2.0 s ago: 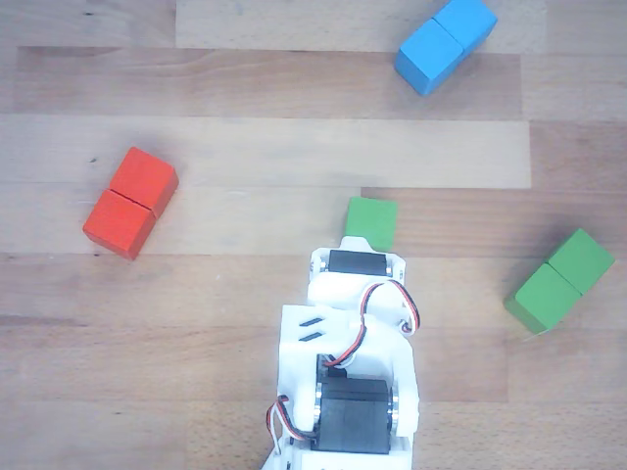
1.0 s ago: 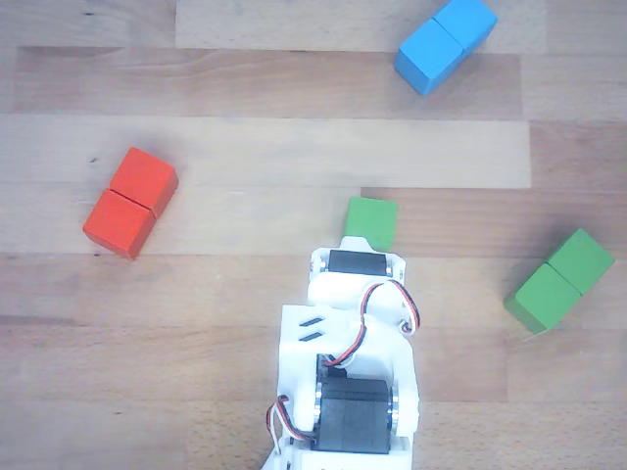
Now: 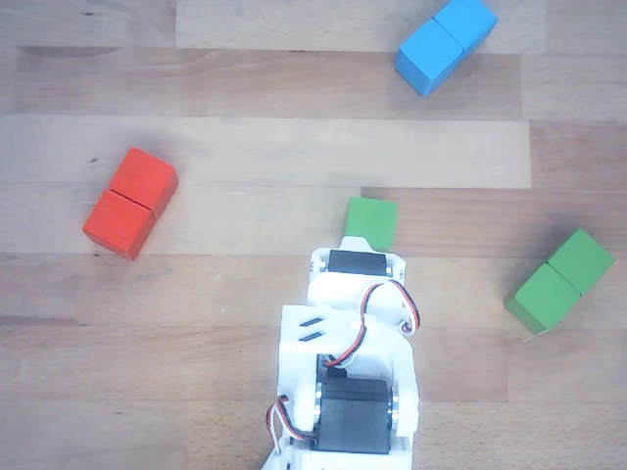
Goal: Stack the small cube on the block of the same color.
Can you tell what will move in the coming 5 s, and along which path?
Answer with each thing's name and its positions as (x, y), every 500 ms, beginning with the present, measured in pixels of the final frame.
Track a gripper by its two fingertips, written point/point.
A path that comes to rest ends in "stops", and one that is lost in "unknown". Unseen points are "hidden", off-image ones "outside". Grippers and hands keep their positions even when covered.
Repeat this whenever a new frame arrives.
white robot gripper: (355, 241)/(354, 255) (355, 241)/(354, 255) (356, 247)/(355, 261) (361, 213)/(360, 230) (362, 191)/(360, 236) (363, 188)/(360, 247) (363, 188)/(360, 257) (373, 190)/(368, 250) (375, 199)/(370, 244) (397, 174)/(390, 219) (489, 139)/(472, 183)

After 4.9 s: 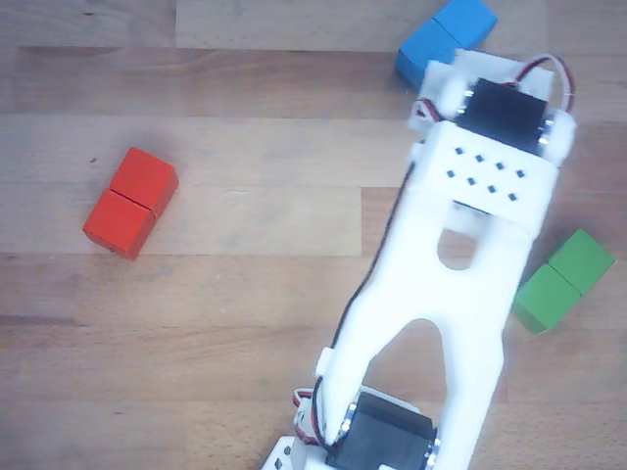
white robot gripper: (470, 125)/(456, 171) (566, 194)/(535, 231) (604, 228)/(566, 262) (602, 239)/(565, 272) (598, 244)/(561, 277) (604, 237)/(559, 278) (577, 206)/(534, 259) (506, 145)/(474, 224) (399, 73)/(388, 183) (365, 130)/(360, 219) (357, 213)/(354, 243)

